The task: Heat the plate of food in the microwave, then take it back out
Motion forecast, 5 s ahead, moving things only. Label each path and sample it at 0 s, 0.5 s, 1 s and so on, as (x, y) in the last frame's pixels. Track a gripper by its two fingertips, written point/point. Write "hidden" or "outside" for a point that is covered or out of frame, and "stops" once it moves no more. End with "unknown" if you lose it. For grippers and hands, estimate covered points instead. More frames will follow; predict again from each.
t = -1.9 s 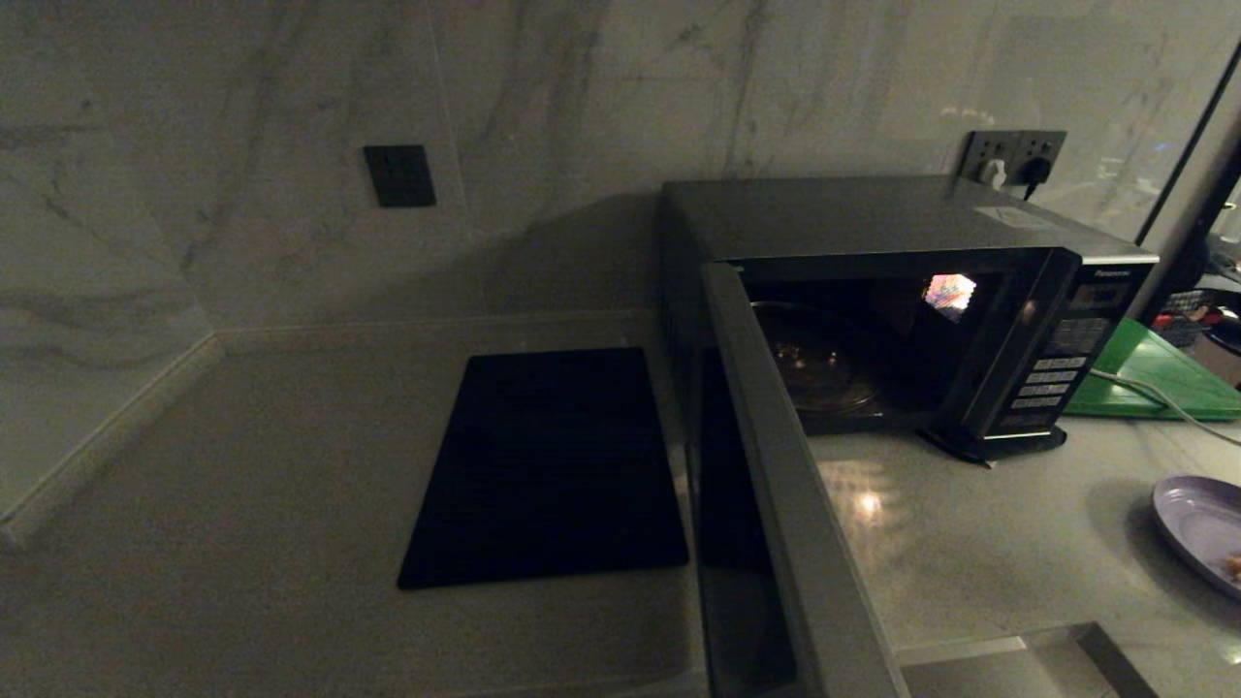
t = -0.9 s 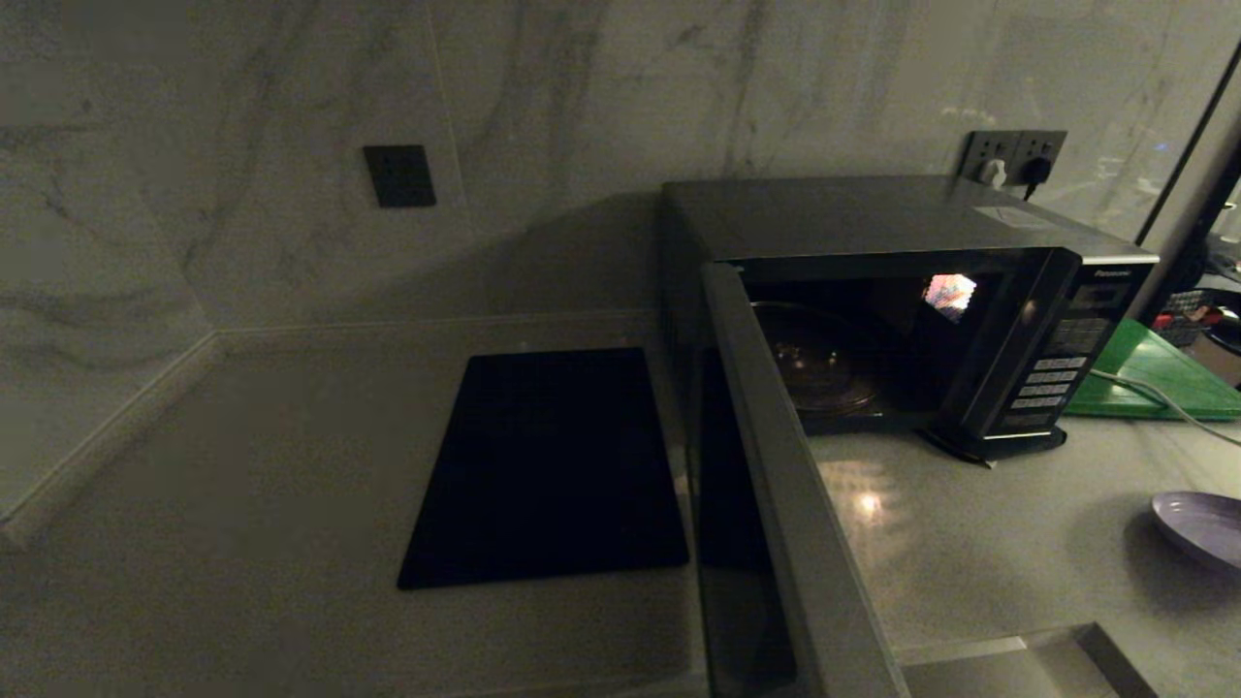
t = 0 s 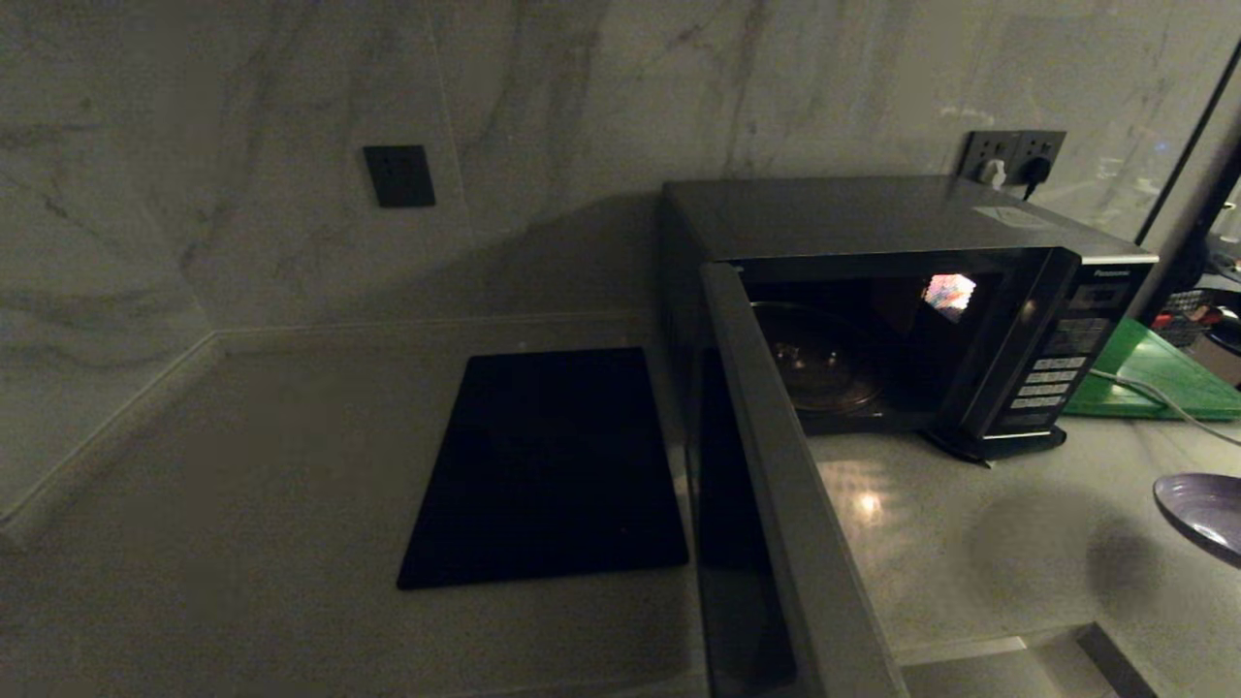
purple plate of fries: (1239, 525) (1188, 520) (1095, 489) (999, 456) (926, 421) (872, 384) (840, 383) (820, 379) stops
robot's right gripper: outside outside outside (1137, 529)/(1139, 531) (1031, 452)/(1033, 454) (955, 420)/(957, 422) (911, 408)/(912, 410) (897, 410)/(898, 412) (890, 409)/(891, 411) (889, 406)/(890, 408) (875, 388)/(907, 421)

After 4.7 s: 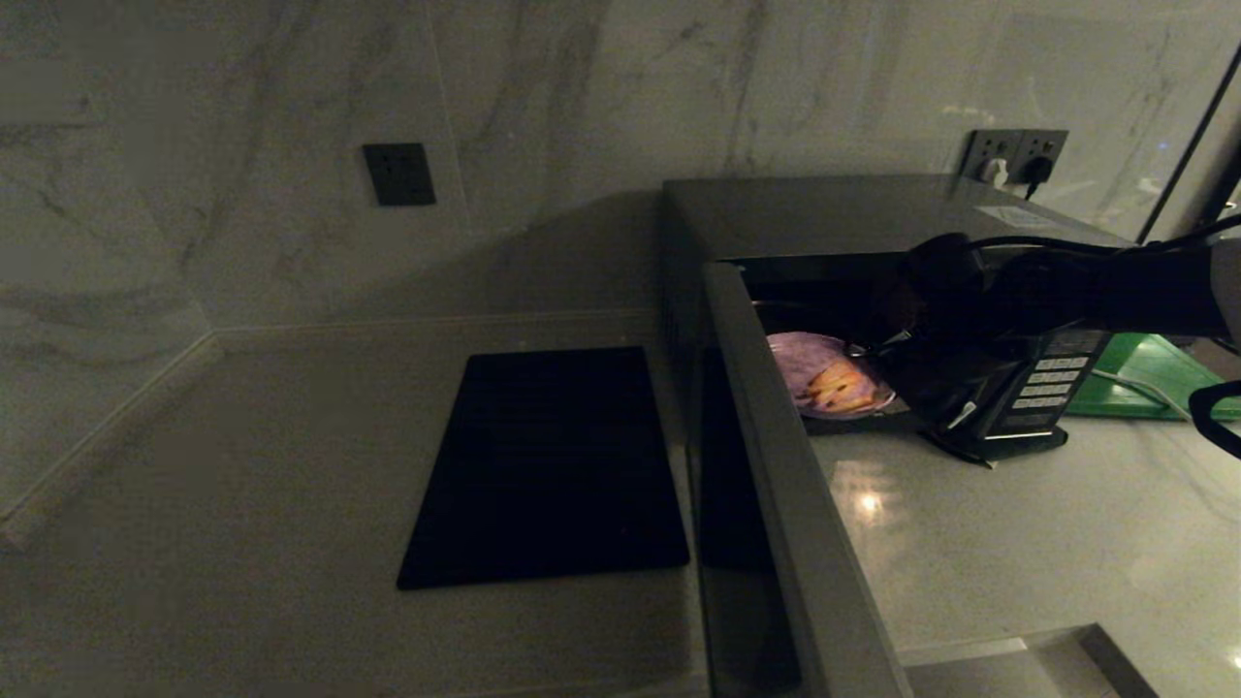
robot's right gripper: (886, 403)/(893, 410) (875, 380)/(913, 420) (886, 362)/(938, 416) (947, 408)/(1005, 457) outside outside outside outside (1051, 351)/(1053, 351) (827, 388)/(829, 387) (773, 442)/(776, 440)

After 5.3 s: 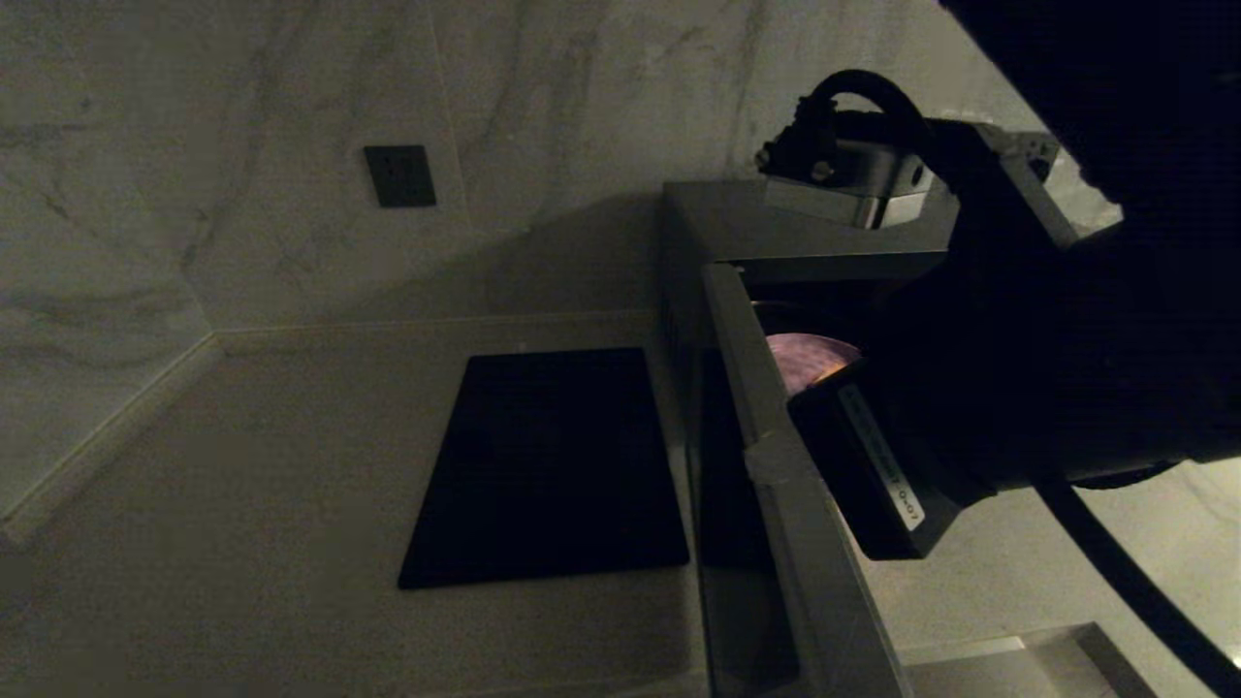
black and silver microwave door: (774, 523) (780, 524) (812, 525) (849, 525) (903, 512) (934, 470) (935, 434) (926, 404) (917, 381) (902, 368) (893, 363)
robot's right gripper: (770, 469)/(773, 468) (792, 489)/(795, 487) (835, 490)/(838, 488) (865, 476)/(869, 475) (895, 458)/(899, 457) (904, 443)/(908, 442) (947, 405)/(951, 405) (999, 363)/(1003, 364) (980, 345)/(983, 345) (968, 321)/(971, 321) (957, 305)/(960, 306)

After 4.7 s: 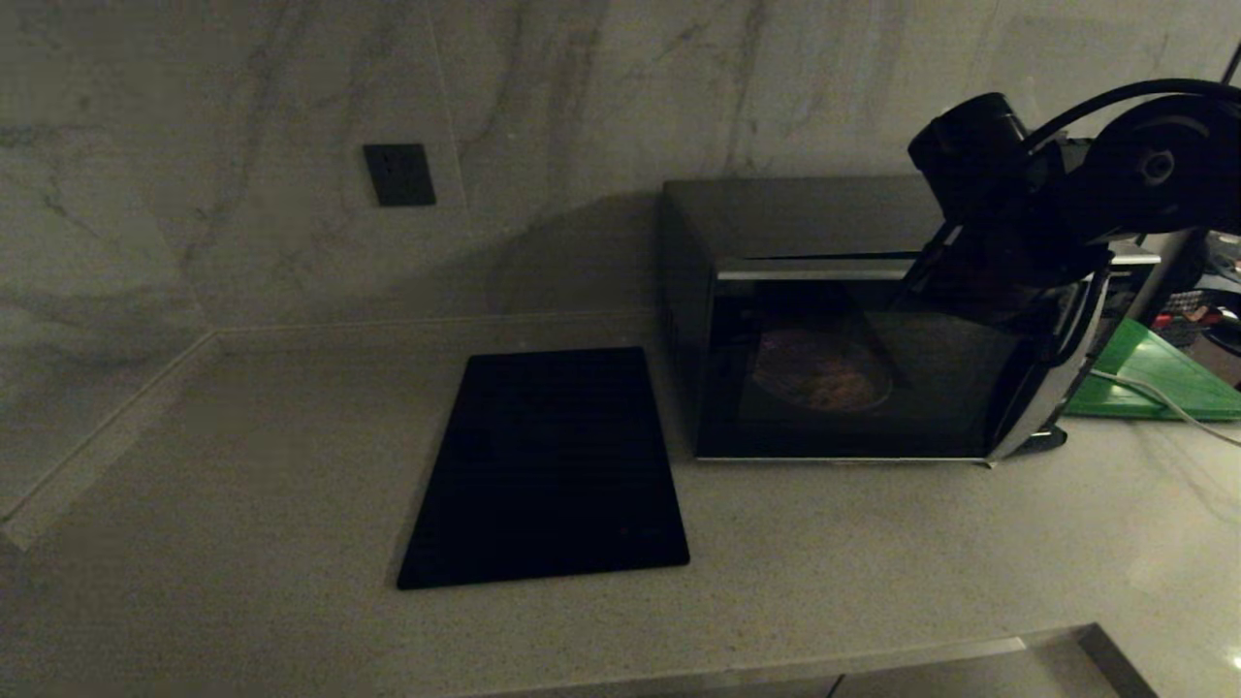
robot's right gripper: (967, 316)/(969, 317) (948, 303)/(951, 304) (937, 303)/(939, 304) (934, 295)/(936, 296) (973, 271)/(975, 272) (1210, 268)/(1212, 269) (1188, 397)/(1189, 399) (1133, 404)/(1133, 405) (1074, 436)/(1075, 438) (1050, 438)/(1051, 440) (1039, 433)/(1039, 435)

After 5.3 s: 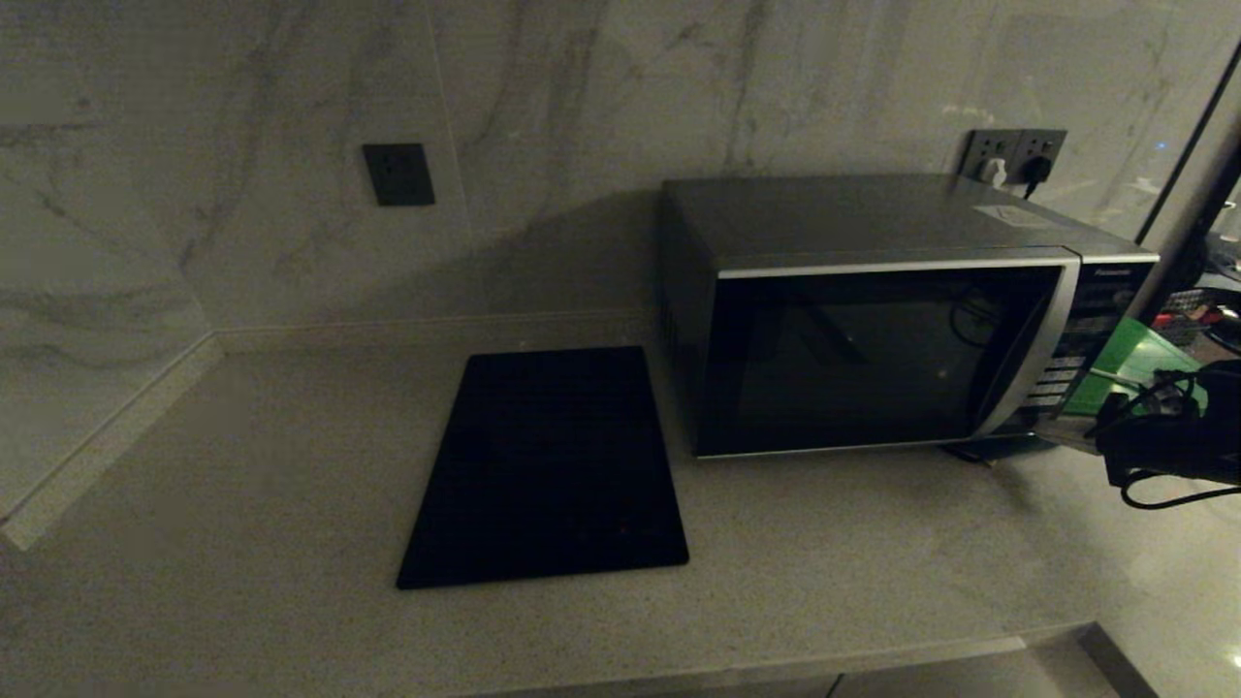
robot's right gripper: (1036, 430)/(1037, 431) (1029, 424)/(1030, 426) (1022, 414)/(1023, 416) (1016, 411)/(1016, 412) (1130, 392)/(1130, 393) outside outside outside stops

